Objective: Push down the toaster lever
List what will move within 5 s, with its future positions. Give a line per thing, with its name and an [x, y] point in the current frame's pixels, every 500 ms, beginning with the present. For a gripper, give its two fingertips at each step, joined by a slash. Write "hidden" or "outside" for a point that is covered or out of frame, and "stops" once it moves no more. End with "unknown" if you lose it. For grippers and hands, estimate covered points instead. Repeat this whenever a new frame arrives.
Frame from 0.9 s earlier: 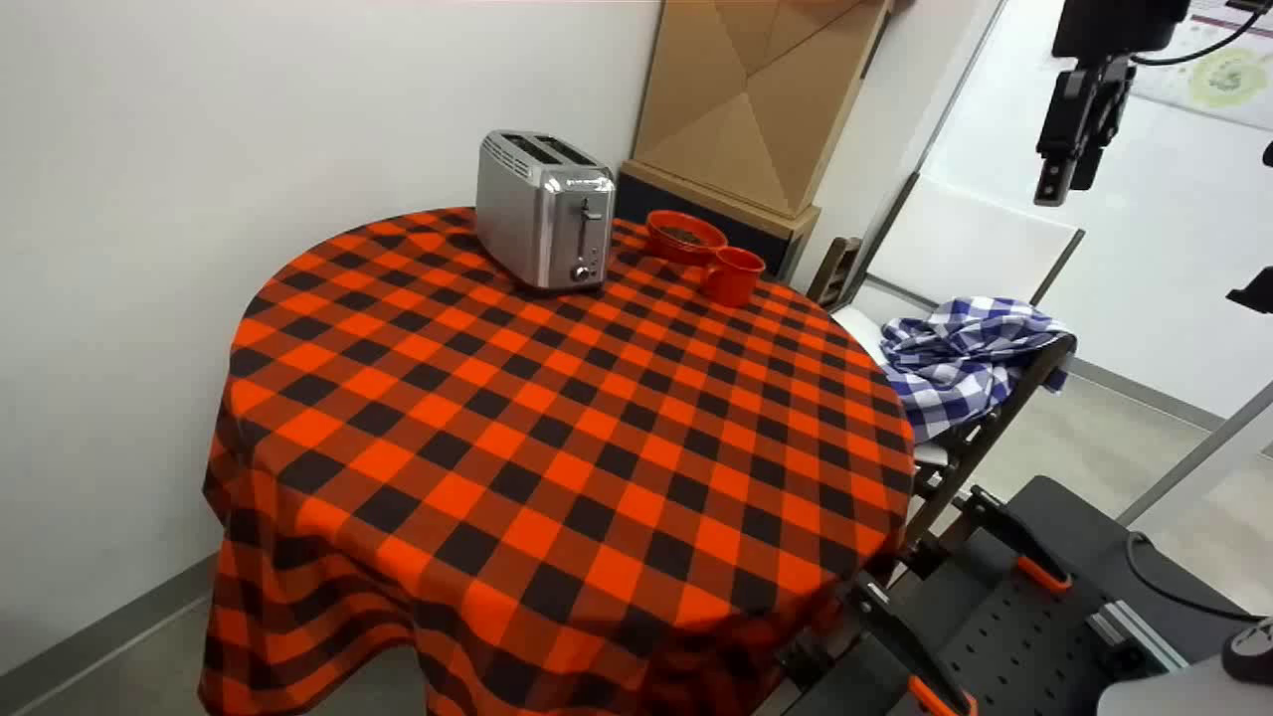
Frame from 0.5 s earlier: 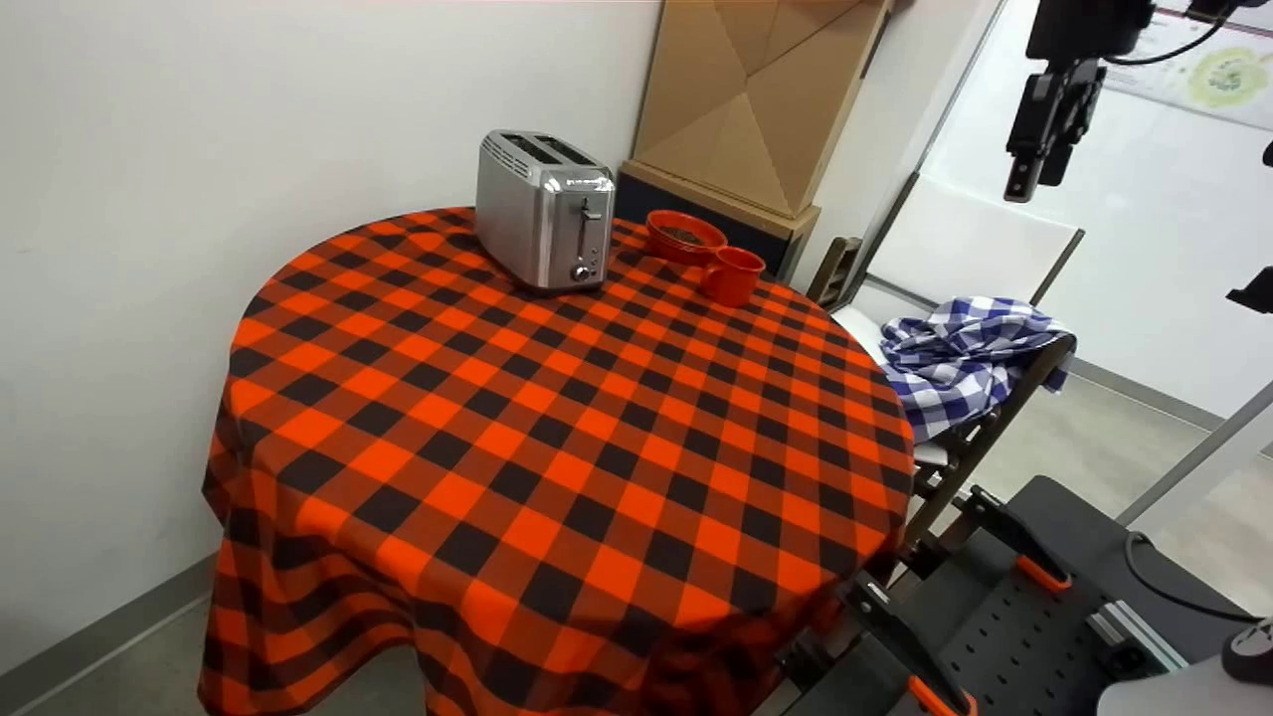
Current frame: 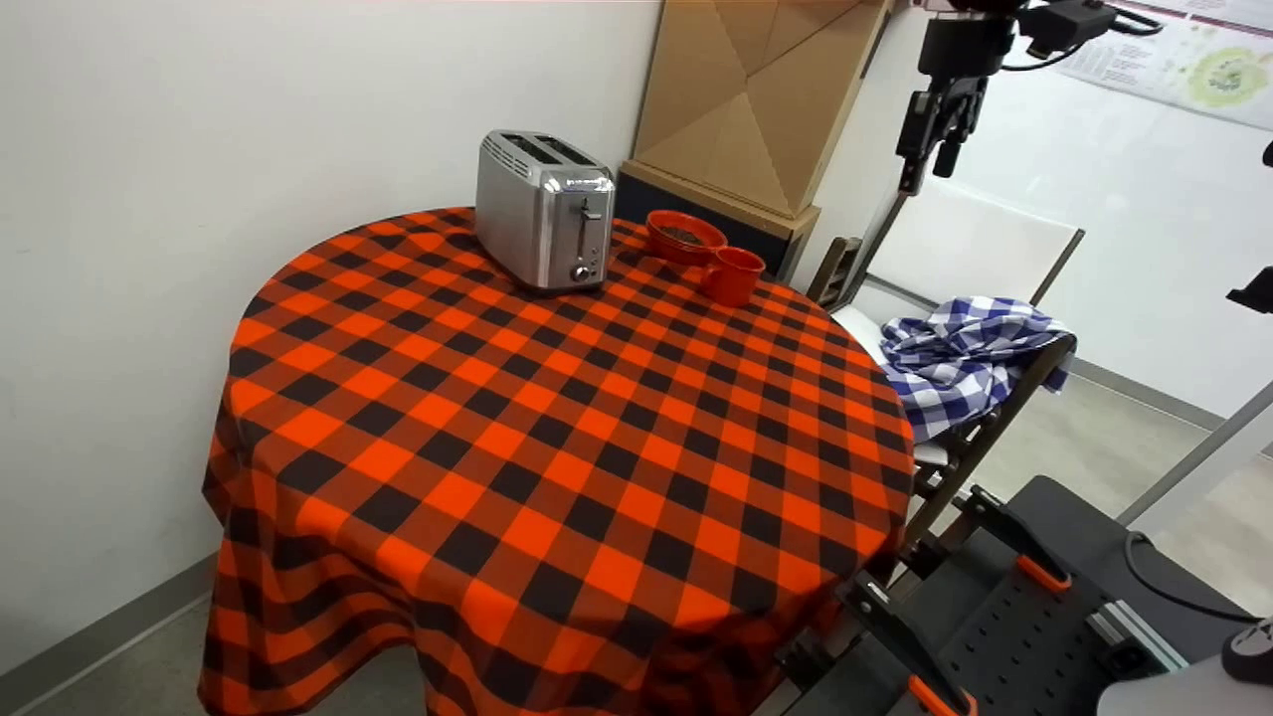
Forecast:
gripper: [941, 175]/[908, 194] [846, 165]/[810, 177] [788, 136]/[750, 145] [791, 142]/[752, 150] [759, 169]/[722, 176] [701, 164]/[665, 172] [665, 166]/[629, 173] [632, 172]/[605, 176] [596, 187]/[593, 187] [590, 198]/[589, 198] [596, 229]/[595, 229]

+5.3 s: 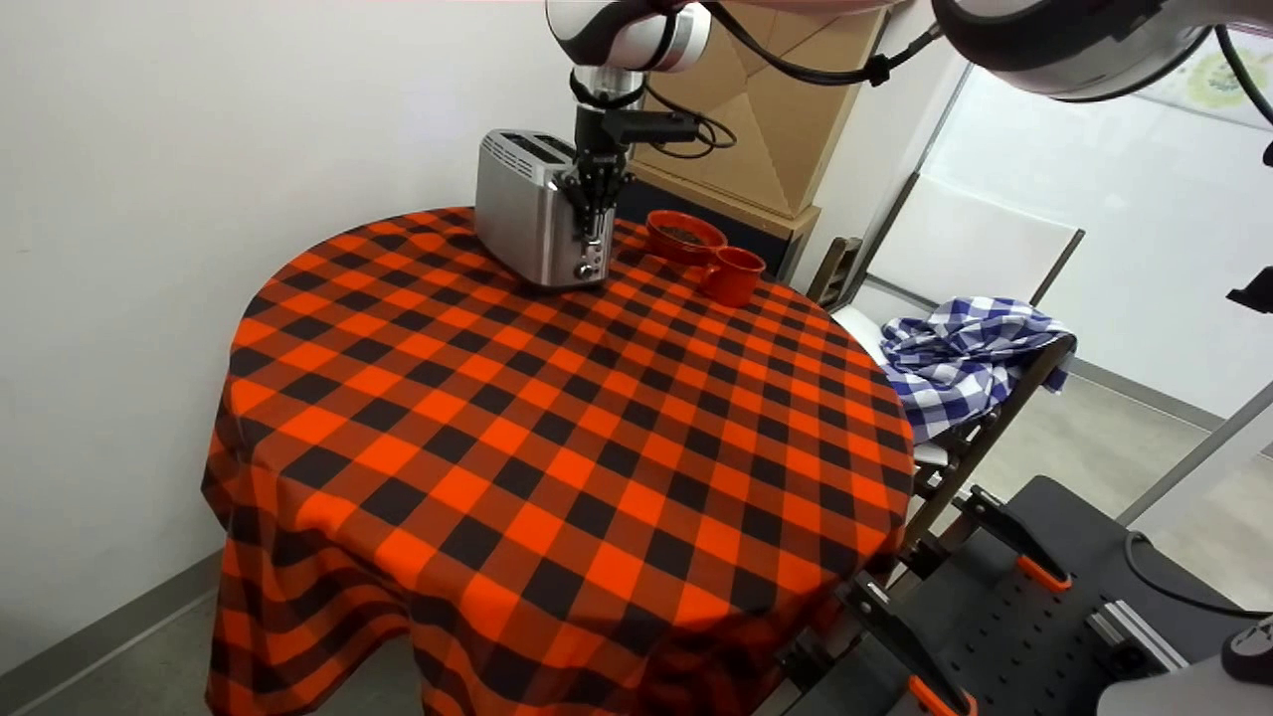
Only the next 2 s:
gripper: [595, 237]/[595, 237] [591, 247]/[590, 247] [590, 243]/[581, 247] [596, 204]/[562, 210] [608, 176]/[562, 178]

